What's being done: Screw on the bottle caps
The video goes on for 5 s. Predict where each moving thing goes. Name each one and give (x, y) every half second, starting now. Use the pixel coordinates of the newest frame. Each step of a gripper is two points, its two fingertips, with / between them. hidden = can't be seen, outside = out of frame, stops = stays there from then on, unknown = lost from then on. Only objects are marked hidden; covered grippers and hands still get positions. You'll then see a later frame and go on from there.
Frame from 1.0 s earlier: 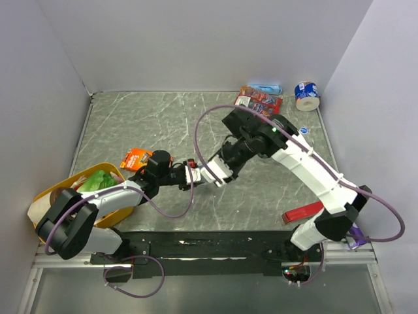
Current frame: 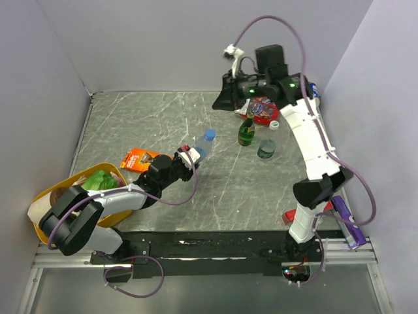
clear bottle with blue cap: (202, 147) (207, 164) (208, 171) (208, 172) (207, 168) (205, 164) (205, 162) (208, 158) (226, 138) (233, 150) (234, 152)
robot's left gripper: (192, 156)/(199, 164) (199, 167)/(201, 178) (200, 170)/(202, 181) (201, 169)/(202, 180) (201, 169)/(203, 180) (198, 166)/(202, 176) (195, 163)/(203, 177) (192, 164)/(202, 182) (187, 164)/(199, 180) (185, 163)/(197, 179) (185, 161)/(198, 177)
robot's right gripper: (211, 107)/(213, 106) (221, 147)/(217, 132) (230, 172)/(219, 158) (227, 172)/(218, 162) (223, 169)/(217, 162) (214, 157)/(211, 149) (213, 154)/(211, 146) (218, 148)/(217, 140) (232, 132)/(231, 124) (239, 145)/(237, 137) (240, 147)/(238, 139)

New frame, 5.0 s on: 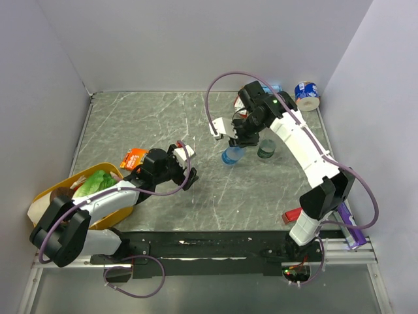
clear bottle with blue cap: (234, 152) (229, 151) (222, 145) (220, 144) (222, 143) (221, 142) stops
robot's left gripper: (185, 161)/(198, 177) (186, 161)/(199, 176) (194, 159)/(204, 176) (206, 136)/(217, 153) (218, 135)/(227, 153) (219, 135)/(228, 152) (219, 136)/(229, 152) (218, 134)/(229, 150) (219, 132)/(230, 148) (216, 136)/(227, 151) (199, 139)/(211, 155)
robot's right gripper: (240, 147)/(238, 139) (235, 145)/(233, 138) (228, 138)/(226, 131) (224, 137)/(222, 130) (222, 137)/(221, 130) (221, 135)/(220, 129) (220, 141)/(219, 128) (220, 140)/(221, 126) (220, 135)/(222, 119) (214, 132)/(218, 114) (210, 116)/(221, 100)

